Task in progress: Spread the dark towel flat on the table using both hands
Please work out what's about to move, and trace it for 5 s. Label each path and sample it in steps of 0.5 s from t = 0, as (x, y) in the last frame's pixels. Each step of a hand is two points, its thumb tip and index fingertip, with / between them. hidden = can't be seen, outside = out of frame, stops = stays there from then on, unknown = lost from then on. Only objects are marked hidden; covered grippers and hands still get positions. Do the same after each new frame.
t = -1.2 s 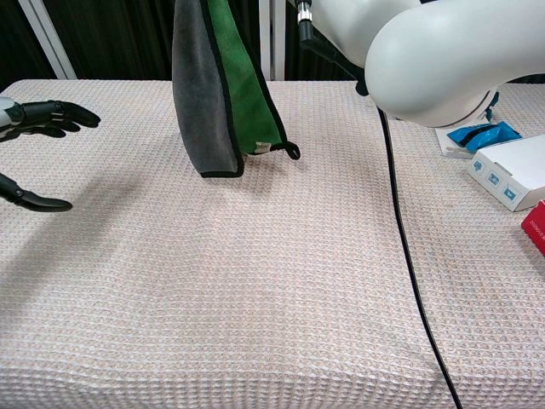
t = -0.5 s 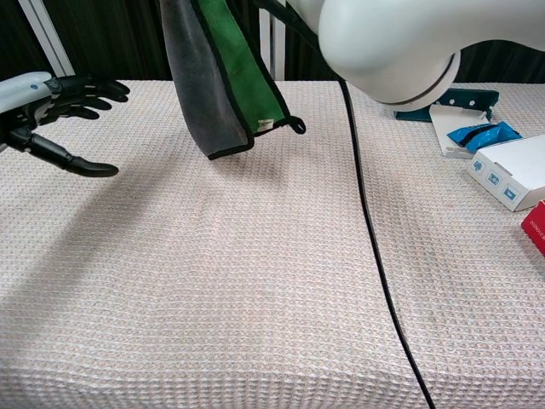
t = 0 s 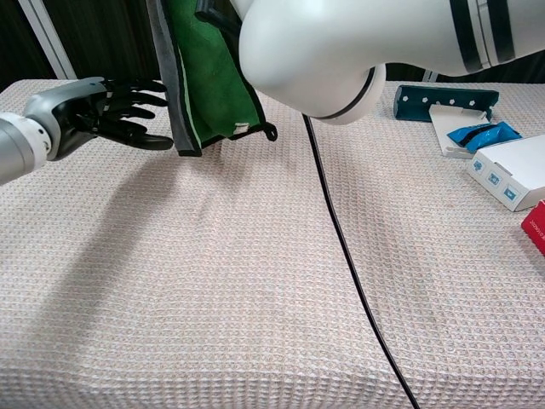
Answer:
grey and green towel: (204, 53) (205, 52) (202, 52) (200, 56) (200, 58) (201, 51) (203, 43) (176, 15) (190, 106) (199, 156) (204, 189)
left robot hand: (172, 143)/(166, 88) (206, 122)/(186, 83) (209, 119)/(187, 92) (198, 120)/(181, 98) (201, 117)/(185, 102) (154, 79)/(143, 67) (95, 32)/(90, 22) outside (84, 140)/(68, 129) (88, 187)/(93, 161) (93, 245)/(124, 201)
right robot hand: outside outside outside outside outside outside outside outside (298, 71)/(278, 59) (300, 124)/(279, 114) (302, 191)/(280, 183)

